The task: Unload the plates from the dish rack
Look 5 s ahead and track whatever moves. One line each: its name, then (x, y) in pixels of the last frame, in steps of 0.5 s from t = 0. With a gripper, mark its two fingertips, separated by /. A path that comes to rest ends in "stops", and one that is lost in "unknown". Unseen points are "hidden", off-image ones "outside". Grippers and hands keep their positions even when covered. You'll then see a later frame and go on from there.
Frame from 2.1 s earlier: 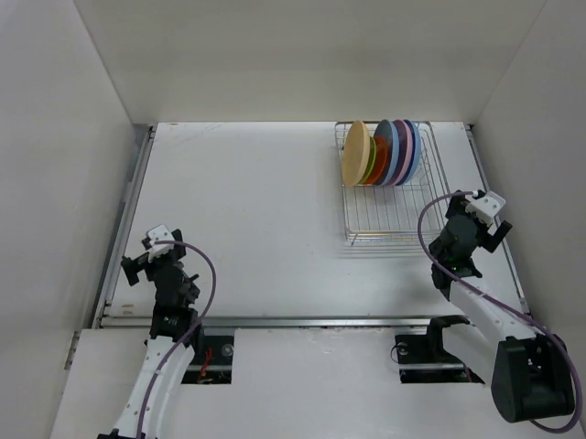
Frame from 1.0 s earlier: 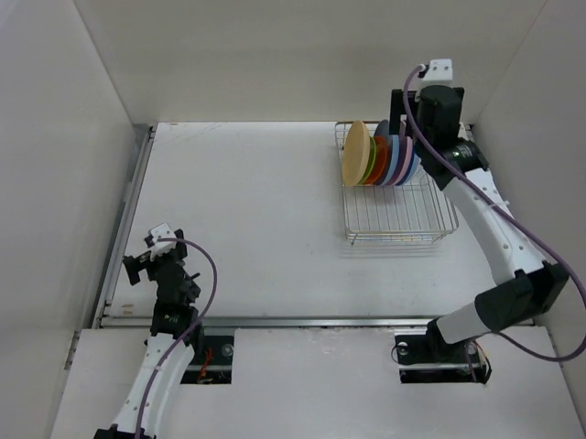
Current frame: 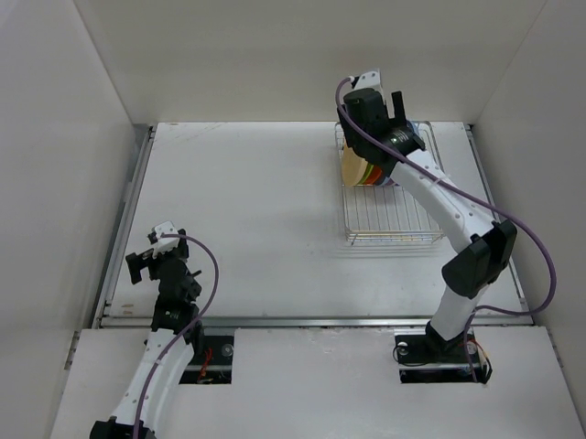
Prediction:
yellow plate: (355, 153) (355, 153) (355, 153) (355, 153) (355, 153) (362, 152) (359, 125) (286, 197) (256, 216) (254, 208) (238, 195)
robot's left gripper: (126, 256)/(161, 239) (135, 231)/(175, 225) (173, 204)/(213, 216) (194, 215)/(229, 231) (194, 217)/(229, 235) (194, 219)/(228, 236) (196, 214)/(230, 232) (211, 184)/(243, 200) (224, 226)/(237, 231) (227, 218)/(230, 219) (213, 207)/(215, 206)
robot's right gripper: (364, 129)/(398, 122) (335, 126)/(369, 120) (343, 119)/(374, 117) (354, 135)/(376, 137) (363, 140)/(370, 141) (373, 137)/(379, 137) (395, 109)/(399, 109) (301, 181)/(303, 181) (272, 193)/(273, 192) (267, 190)/(284, 182) (348, 129)/(370, 134)

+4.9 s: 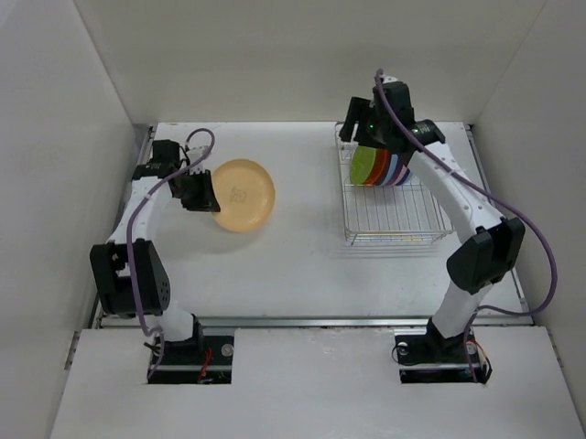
yellow plate: (241, 195) (226, 198) stops
small green plate: (363, 161) (363, 161) (363, 161) (362, 159) (363, 151) (305, 186) (279, 248) stops
robot's left gripper: (217, 209)/(220, 208) (207, 214)/(210, 212) (201, 218)/(213, 210) (191, 210)/(206, 203) (195, 202)/(212, 197) (191, 204)/(209, 200) (188, 211)/(207, 209) (187, 211)/(206, 210) (167, 214)/(192, 215) (147, 209)/(175, 211) (150, 210)/(179, 211)
robot's right gripper: (340, 134)/(363, 138) (367, 148)/(380, 152) (369, 151)/(383, 154) (376, 160)/(376, 160) (384, 136)/(385, 136) (316, 196)/(317, 196) (291, 240)/(296, 237) (297, 213)/(315, 207) (365, 134)/(382, 137) (376, 146)/(391, 148) (377, 156)/(388, 157)

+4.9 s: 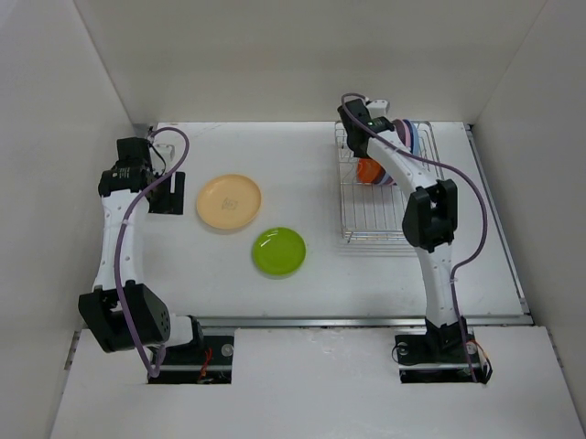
small orange plate: (371, 159) (376, 149) (336, 145) (285, 234) (281, 245) (279, 249) stops
blue plate: (383, 151) (383, 151) (383, 151) (383, 151) (383, 151) (383, 151) (383, 151) (383, 151) (381, 150) (387, 122) (314, 165)
robot's left gripper: (150, 210)/(178, 211) (152, 210)/(180, 212) (155, 211)/(183, 212) (157, 216)/(185, 217) (157, 217)/(185, 218) (157, 217)/(185, 217) (156, 216)/(185, 217) (156, 217)/(185, 218) (156, 218)/(185, 219) (159, 214)/(192, 215) (189, 199)/(217, 204)
robot's right gripper: (372, 154)/(389, 155) (387, 146)/(388, 146) (358, 136)/(359, 136) (296, 229)/(296, 229) (292, 235)/(302, 230) (290, 243)/(301, 238) (306, 169)/(330, 164) (379, 133)/(398, 137) (395, 151)/(397, 151) (410, 130)/(414, 131) (333, 160)/(336, 160)

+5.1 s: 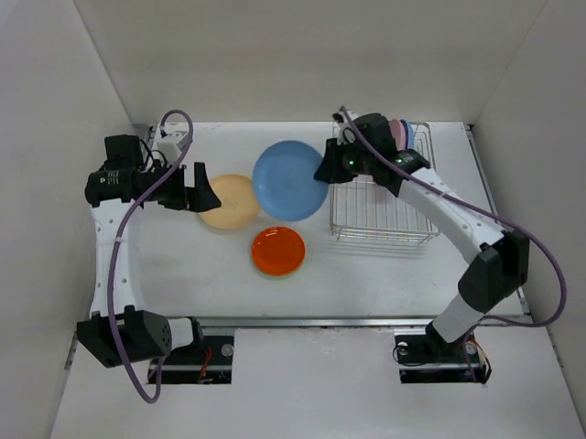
blue plate: (291, 180) (249, 202) (245, 206) (252, 196) (242, 194) (223, 195) (225, 196) stops
robot's left gripper: (195, 198)/(221, 203) (210, 201)/(226, 204) (215, 208)/(217, 208) (220, 199)/(223, 199) (209, 202)/(210, 201) (192, 205)/(194, 204) (195, 203)/(197, 202) (190, 209)/(204, 205) (174, 184)/(197, 181) (172, 202)/(198, 201) (173, 204)/(199, 203)
robot's right gripper: (314, 176)/(317, 175) (270, 194)/(272, 193) (269, 195)/(271, 194) (279, 186)/(282, 185) (295, 171)/(298, 170) (296, 168)/(310, 167) (311, 161)/(327, 160) (325, 155)/(343, 155) (394, 120)/(409, 123) (394, 132)/(408, 133) (404, 143)/(407, 143)

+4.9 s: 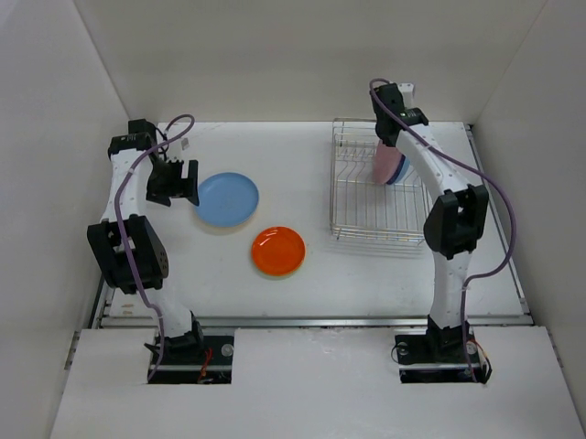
pink plate: (389, 152) (396, 143) (356, 131) (264, 208) (239, 213) (226, 192) (224, 203) (217, 205) stops
robot's left gripper: (172, 204)/(199, 203) (176, 205)/(202, 204) (193, 199)/(219, 201) (211, 207)/(229, 209) (215, 213)/(218, 213) (195, 189)/(197, 189) (198, 211)/(210, 206) (187, 205)/(207, 202) (183, 199)/(207, 198) (181, 183)/(208, 183) (186, 195)/(212, 195)
robot's right gripper: (402, 142)/(405, 142) (414, 133)/(417, 133) (385, 125)/(389, 125) (272, 199)/(274, 198) (257, 198)/(268, 193) (296, 164)/(316, 166) (297, 171)/(317, 173) (311, 165)/(335, 167) (333, 152)/(360, 156) (394, 121)/(422, 131) (409, 153)/(414, 155)

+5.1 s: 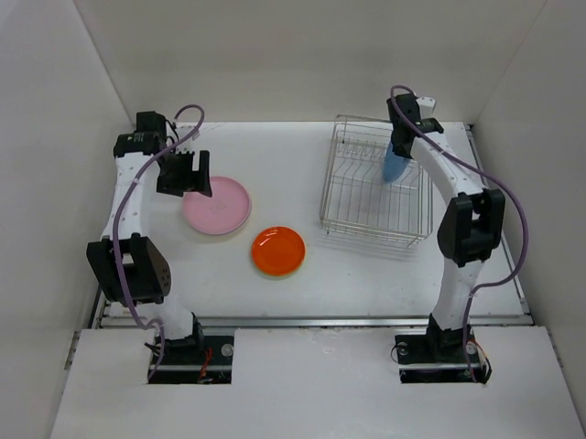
blue plate: (398, 151) (423, 89) (259, 200) (246, 200) (218, 182) (216, 203) stops
robot's left gripper: (185, 194)/(211, 194) (192, 192)/(221, 192) (209, 186)/(236, 193) (222, 202)/(224, 202) (187, 187)/(189, 187) (186, 209)/(193, 207) (173, 210)/(195, 210) (176, 211)/(197, 213) (178, 213)/(199, 216) (169, 197)/(196, 199) (88, 193)/(131, 182)
robot's right gripper: (410, 153)/(415, 154) (435, 100)/(440, 102) (278, 193)/(281, 191) (266, 203)/(269, 201) (261, 178)/(279, 172) (272, 183)/(291, 178) (274, 182)/(292, 177) (276, 181)/(295, 176) (278, 184)/(297, 178) (299, 169)/(323, 164) (387, 169)/(423, 175)

